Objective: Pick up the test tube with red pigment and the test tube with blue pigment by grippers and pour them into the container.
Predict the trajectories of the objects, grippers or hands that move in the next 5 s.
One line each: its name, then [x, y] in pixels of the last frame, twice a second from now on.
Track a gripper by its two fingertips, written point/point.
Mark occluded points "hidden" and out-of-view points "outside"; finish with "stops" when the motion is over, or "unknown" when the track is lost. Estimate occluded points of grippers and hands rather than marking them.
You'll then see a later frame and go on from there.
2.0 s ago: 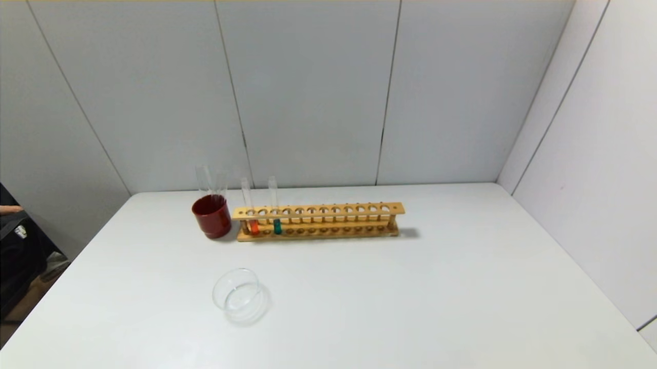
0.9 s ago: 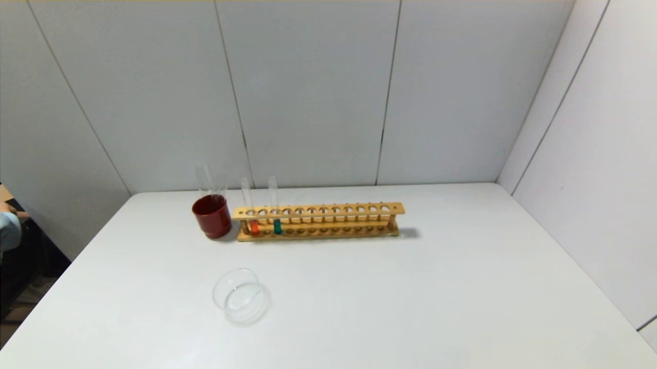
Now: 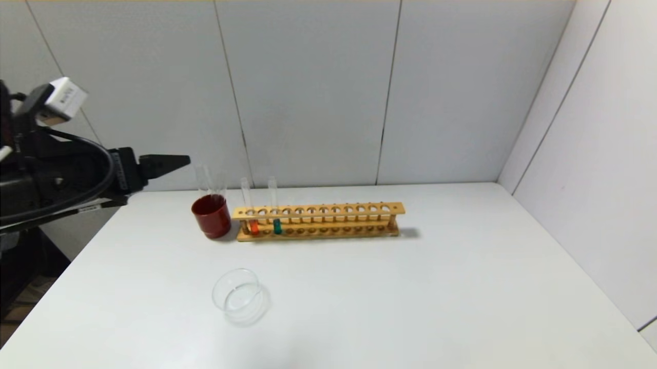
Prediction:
test tube with red pigment: [249, 206] [249, 206] [249, 206] [249, 206] [249, 206] [248, 206] [244, 191] [221, 152] [172, 170] [143, 211] [148, 216]
robot's left gripper: [139, 169]/[185, 161] [194, 192]/[235, 193] [217, 199]/[254, 200] [225, 198]/[261, 199] [240, 198]/[262, 199] [250, 201]/[255, 202] [246, 188]/[251, 188] [222, 134]/[228, 134] [167, 162]/[175, 163] [146, 205]/[154, 210] [157, 213]/[161, 221]

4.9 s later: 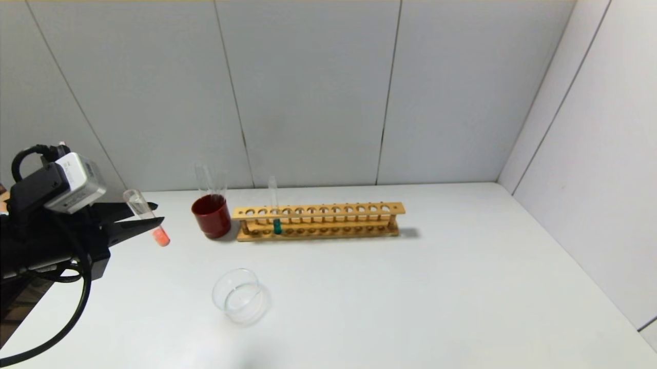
test tube with red pigment: [147, 217] [158, 212] [164, 218] [175, 237] [184, 247] [196, 247] [209, 245] [213, 242] [215, 240] stops
robot's left gripper: [154, 212]/[159, 220] [168, 208]/[170, 217] [174, 212]/[175, 221] [183, 238]/[182, 247] [193, 249]/[191, 257] [203, 247]/[200, 255] [216, 250]/[213, 257] [219, 245]/[215, 251] [227, 247]/[223, 253] stops

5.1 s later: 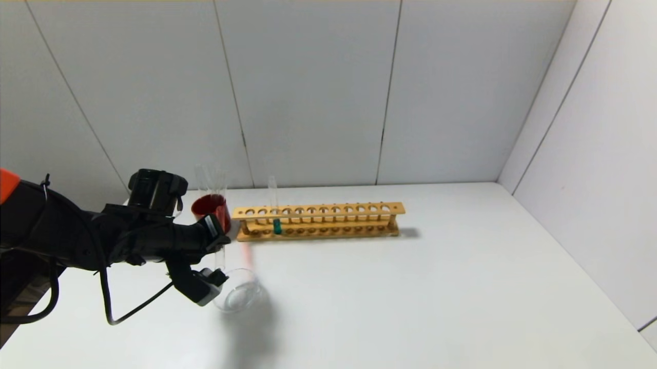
test tube with red pigment: [221, 239] [221, 239] [226, 242] [228, 244] [229, 242] [230, 240] [229, 237] [227, 233] [228, 230] [232, 228] [236, 226]
robot's left gripper: [227, 244]/[222, 249] [227, 245]/[221, 249] [234, 249]/[228, 253] [235, 247]/[229, 251] [235, 247]/[229, 250] [236, 248]/[230, 251] [237, 246]/[231, 249] [236, 242]/[230, 245] [233, 240]/[227, 242] [240, 238]/[234, 240] [241, 234]/[235, 235]

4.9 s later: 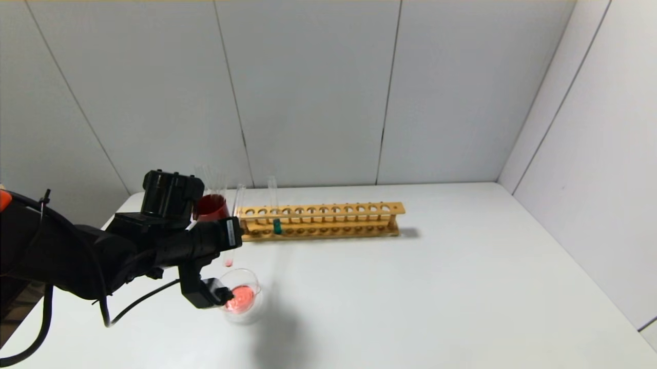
test tube with red pigment: [235, 227] [238, 221] [237, 216] [230, 211] [223, 207] [206, 213] [201, 211] [195, 198] [186, 179] [180, 173] [179, 177]
robot's left gripper: [241, 235]/[234, 236] [245, 230]/[238, 231] [245, 228]/[238, 229] [244, 220]/[237, 222] [237, 218]/[230, 219] [213, 211]/[208, 217] [203, 225]/[204, 233] [200, 202]/[207, 206] [181, 168]/[188, 169] [179, 166]/[186, 165] [177, 174]/[184, 173]

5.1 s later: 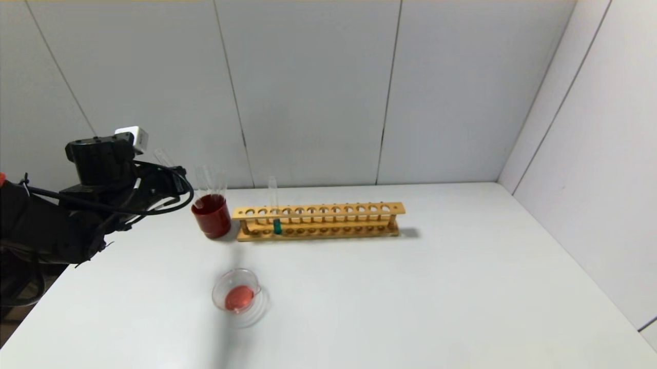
test tube with red pigment: [180, 178] [181, 184] [182, 190] [188, 200] [194, 207] stops
robot's left gripper: [178, 175]/[184, 173] [180, 183]/[186, 181] [176, 188]/[182, 186] [179, 187]/[189, 184] [170, 183]/[204, 174] [172, 163]/[213, 154] [179, 221]/[229, 217] [196, 233]/[245, 230] [222, 212]/[267, 210] [241, 198]/[282, 197] [254, 194]/[292, 193]

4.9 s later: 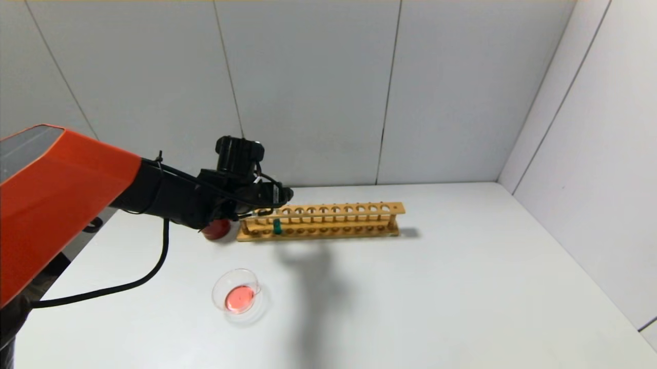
test tube with blue pigment: [275, 206] [275, 206] [275, 202] [274, 196] [270, 168] [253, 161] [220, 181] [187, 203] [178, 220] [177, 232] [178, 238]
robot's left gripper: [252, 195]/[290, 193] [266, 195]/[289, 196] [277, 198]/[284, 198] [276, 187]/[282, 188] [273, 159]/[280, 159] [261, 138]/[269, 139] [235, 166]/[243, 169] [203, 191]/[208, 198] [200, 219]/[202, 229] [199, 228]/[197, 238] [198, 237]/[195, 247]

